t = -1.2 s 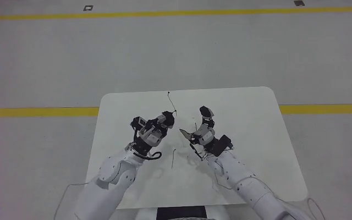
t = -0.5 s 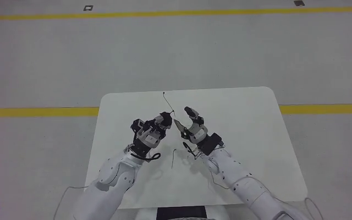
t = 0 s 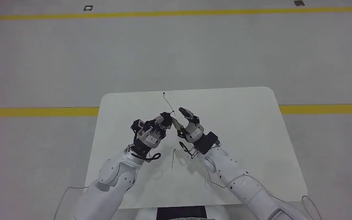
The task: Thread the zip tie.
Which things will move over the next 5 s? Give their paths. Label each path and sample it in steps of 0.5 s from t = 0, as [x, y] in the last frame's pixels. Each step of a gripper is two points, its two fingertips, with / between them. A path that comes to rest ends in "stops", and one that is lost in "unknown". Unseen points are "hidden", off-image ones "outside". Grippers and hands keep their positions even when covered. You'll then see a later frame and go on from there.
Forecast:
black zip tie: [169, 105] [172, 107] [175, 109] [176, 111] [175, 113] [176, 113] [175, 112] [173, 114] [173, 114] [174, 110] [174, 107]
right gripper: [172, 117]/[180, 108] [173, 117]/[179, 111] [175, 116]/[178, 114] [176, 116]/[178, 116] [176, 118]/[177, 118] [176, 119]/[178, 119] [175, 120]/[177, 119] [174, 122]/[175, 121] [173, 122]/[175, 121] [182, 122]/[190, 115] [197, 124]/[215, 109]

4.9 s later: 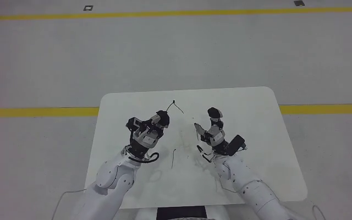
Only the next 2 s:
left gripper: [164, 112]/[167, 113] [162, 115]/[164, 116] [159, 118]/[161, 119] stops
right gripper: [195, 124]/[211, 109] [206, 122]/[225, 109] [221, 114]/[238, 107] [228, 110]/[244, 106] [228, 110]/[244, 106]

